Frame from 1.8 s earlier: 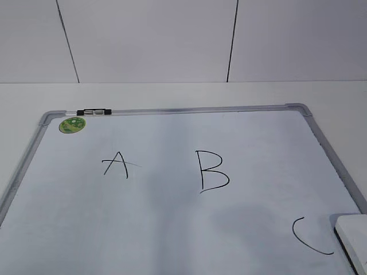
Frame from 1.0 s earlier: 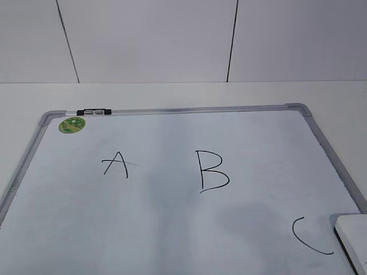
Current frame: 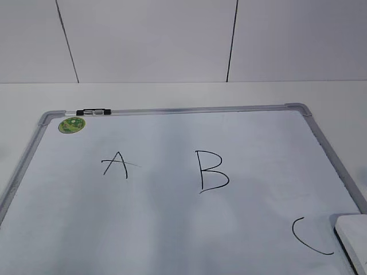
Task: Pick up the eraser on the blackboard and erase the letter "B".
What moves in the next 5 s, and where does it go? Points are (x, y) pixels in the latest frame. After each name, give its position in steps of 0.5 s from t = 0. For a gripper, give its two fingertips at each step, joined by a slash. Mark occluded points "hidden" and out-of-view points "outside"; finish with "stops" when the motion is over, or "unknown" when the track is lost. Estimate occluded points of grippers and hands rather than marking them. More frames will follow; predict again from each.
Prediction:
robot's left gripper: outside outside outside/(10, 139) (24, 150)/(37, 151) (34, 156)/(46, 156) (40, 154)/(49, 154) (42, 153)/(51, 153) (42, 153)/(51, 153) (42, 152)/(51, 152) (44, 158)/(53, 158) (47, 160)/(51, 160)

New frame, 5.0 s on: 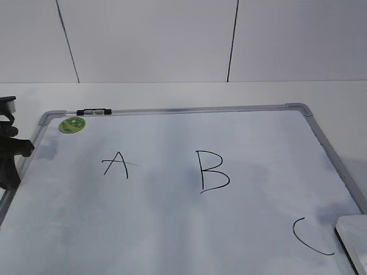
white eraser: (359, 245) (359, 245) (359, 245) (359, 245) (360, 245) (361, 245) (363, 237) (359, 207) (318, 181) (255, 157) (237, 158)
robot's right gripper: outside outside outside (366, 266)/outside (359, 266)/outside (363, 268)/outside outside (355, 215)/outside (298, 179)/(330, 174) (231, 146)/(256, 139) (219, 163)/(242, 155)

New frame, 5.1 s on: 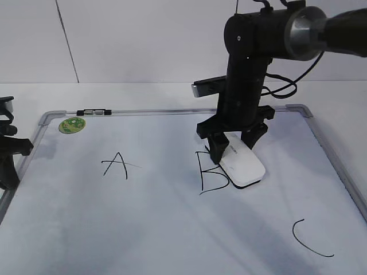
white eraser: (236, 159) (225, 163) (207, 172) (202, 174) (232, 156) (209, 168) (191, 179) (219, 162) (235, 153) (252, 125) (289, 117)
robot's right gripper: (220, 163)/(242, 156) (207, 169)/(229, 159) (169, 189)/(191, 174) (177, 182)/(200, 170) (226, 155)/(250, 151) (210, 162)/(232, 152) (168, 186)/(193, 173) (187, 172)/(212, 164) (221, 153)/(245, 149) (232, 123)/(257, 119) (265, 111)/(294, 105)

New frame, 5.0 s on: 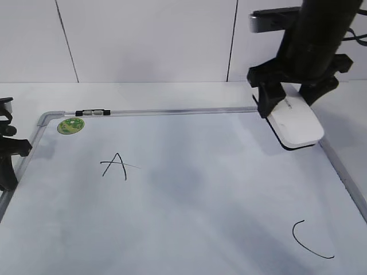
white eraser: (289, 117) (320, 130) (330, 146) (325, 155) (324, 158) (323, 160) stops
robot's left gripper: (45, 164)/(46, 164) (45, 165)/(46, 165) (45, 165)/(47, 165) (45, 165)/(46, 165) (45, 165)/(46, 165) (45, 165)/(46, 165) (45, 165)/(46, 165) (43, 165)/(48, 165) (35, 151)/(50, 151) (18, 127)/(33, 128) outside
robot's right gripper: (265, 111)/(294, 105) (314, 121)/(346, 119) (307, 143)/(335, 142) (305, 152)/(333, 151) (304, 158)/(331, 157) (302, 159)/(332, 158) (293, 133)/(326, 133) (302, 101)/(336, 102) (324, 54)/(362, 55) outside outside

